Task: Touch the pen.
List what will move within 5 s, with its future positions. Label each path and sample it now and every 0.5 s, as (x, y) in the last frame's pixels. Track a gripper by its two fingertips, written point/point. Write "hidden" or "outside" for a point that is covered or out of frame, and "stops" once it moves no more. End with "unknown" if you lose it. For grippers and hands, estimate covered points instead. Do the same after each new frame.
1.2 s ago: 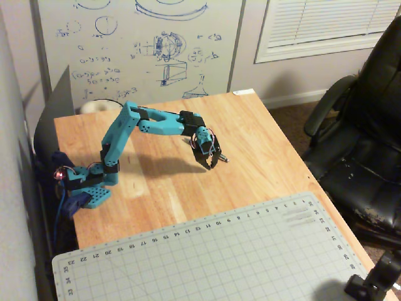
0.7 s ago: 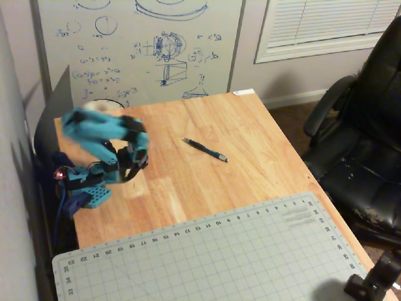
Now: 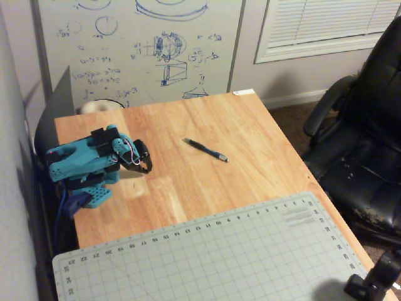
blue and black pen: (206, 150) (206, 150) (206, 150) (206, 150) (206, 150) (204, 151) (202, 154) stops
black robot gripper: (147, 173)/(150, 171) (172, 153)/(174, 151) (197, 134)/(199, 131) (203, 138)/(205, 135) (210, 143)/(212, 140) (210, 144)/(212, 141) (205, 143)/(208, 141) (201, 142)/(203, 140) (198, 148)/(200, 145) (196, 151)/(199, 148) (196, 151)/(199, 148)

